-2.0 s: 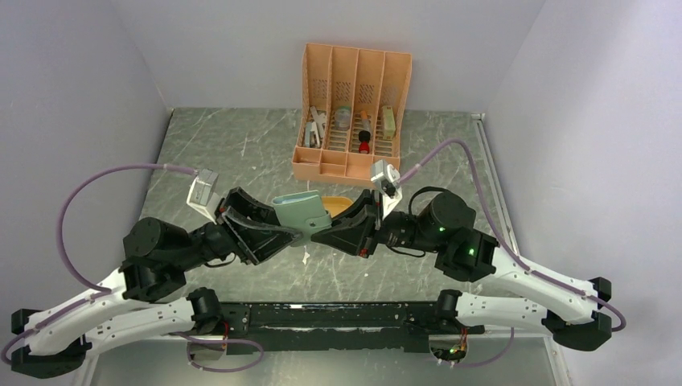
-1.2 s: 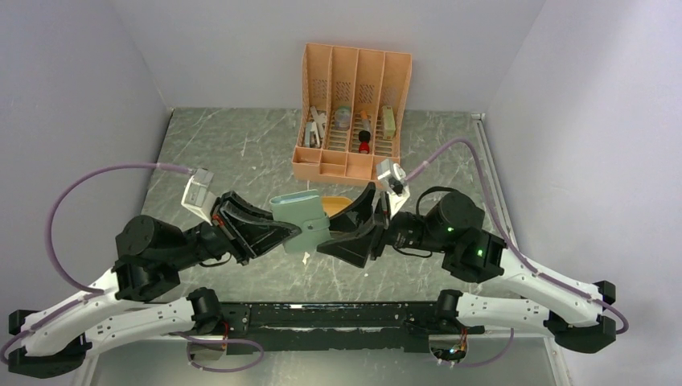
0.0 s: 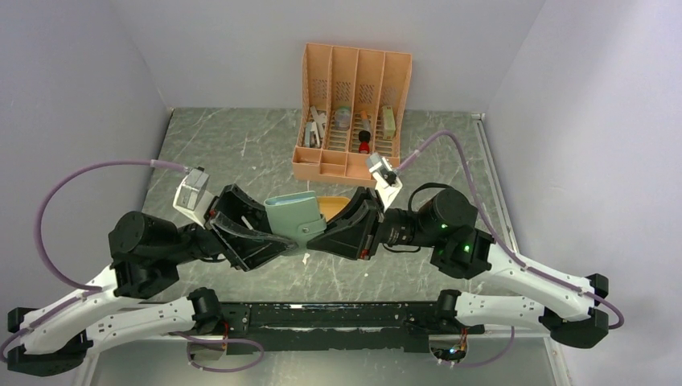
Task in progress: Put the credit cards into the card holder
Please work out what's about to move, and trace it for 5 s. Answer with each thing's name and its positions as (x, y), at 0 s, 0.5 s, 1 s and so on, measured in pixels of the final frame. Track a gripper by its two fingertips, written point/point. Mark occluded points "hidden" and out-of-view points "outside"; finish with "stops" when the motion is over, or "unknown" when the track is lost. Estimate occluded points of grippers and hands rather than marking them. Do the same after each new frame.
green card holder: (295, 223) (300, 222) (299, 225) (302, 221) (306, 214) (306, 211) (288, 208) (267, 205) (310, 227) (313, 238) (314, 246)
robot's left gripper: (302, 224)/(298, 242) (305, 223)/(305, 224) (302, 231)/(302, 234) (303, 223)/(300, 242) (299, 224)/(297, 236) (308, 228)/(308, 230) (291, 217)/(291, 218) (266, 225)/(268, 225) (299, 236)/(300, 237) (306, 248)/(306, 250) (307, 260)/(307, 262)
robot's right gripper: (308, 239)/(307, 235) (312, 234)/(312, 229) (310, 249)/(309, 234) (306, 243)/(305, 241) (312, 236)/(312, 233) (312, 233)/(312, 231) (329, 243)/(335, 220) (343, 231)/(362, 218) (340, 244)/(356, 229) (350, 244)/(354, 219) (347, 248)/(346, 221)

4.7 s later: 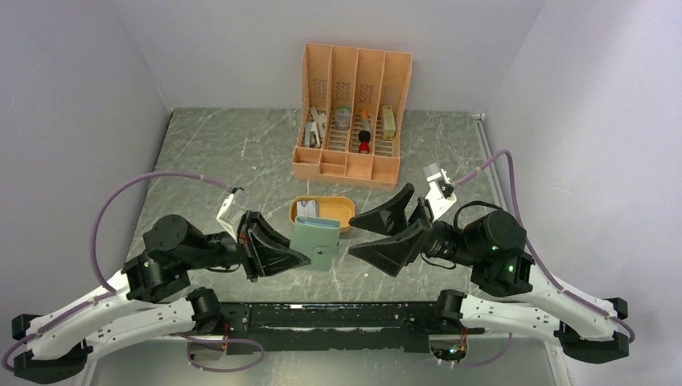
green card holder: (315, 244) (314, 248) (316, 247) (316, 241) (314, 239) (308, 232) hidden hidden (254, 218) (260, 218) (265, 219)
robot's left gripper: (310, 255)/(310, 256) (309, 260)/(309, 262) (313, 259)/(312, 261) (313, 249)/(310, 264) (309, 245)/(309, 252) (309, 244)/(309, 246) (279, 223)/(281, 224) (259, 220)/(261, 220) (258, 223)/(259, 222) (262, 221)/(263, 220) (268, 224)/(269, 223)
robot's right gripper: (349, 246)/(349, 219) (338, 251)/(336, 224) (324, 245)/(323, 233) (322, 234)/(322, 231) (320, 231)/(320, 228) (319, 237)/(322, 223) (364, 225)/(378, 209) (342, 244)/(361, 231) (347, 245)/(365, 235) (355, 240)/(374, 232) (354, 241)/(373, 233)

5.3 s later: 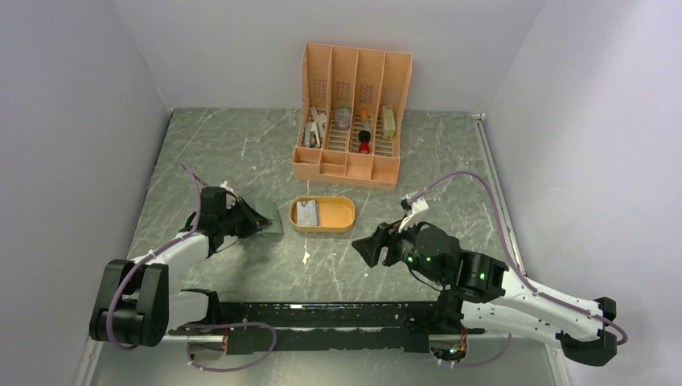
robot's left gripper: (269, 224)/(270, 223) (266, 226)/(269, 224) (261, 230)/(266, 226) (256, 233)/(263, 228) (248, 236)/(258, 229) (247, 235)/(252, 232) (251, 232)/(254, 230) (256, 229)/(260, 226) (252, 228)/(259, 223) (254, 231)/(261, 226) (254, 223)/(263, 218)

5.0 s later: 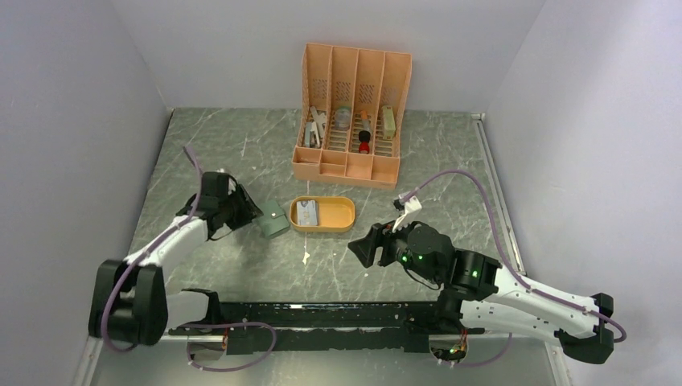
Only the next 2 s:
robot's left gripper: (250, 221)/(263, 213) (241, 204)/(268, 200) (253, 185)/(284, 190) (238, 186)/(271, 190) (236, 196)/(269, 199)
robot's right gripper: (350, 242)/(369, 234) (333, 216)/(363, 212) (377, 167)/(410, 173) (403, 167)/(436, 173) (400, 165)/(432, 176)

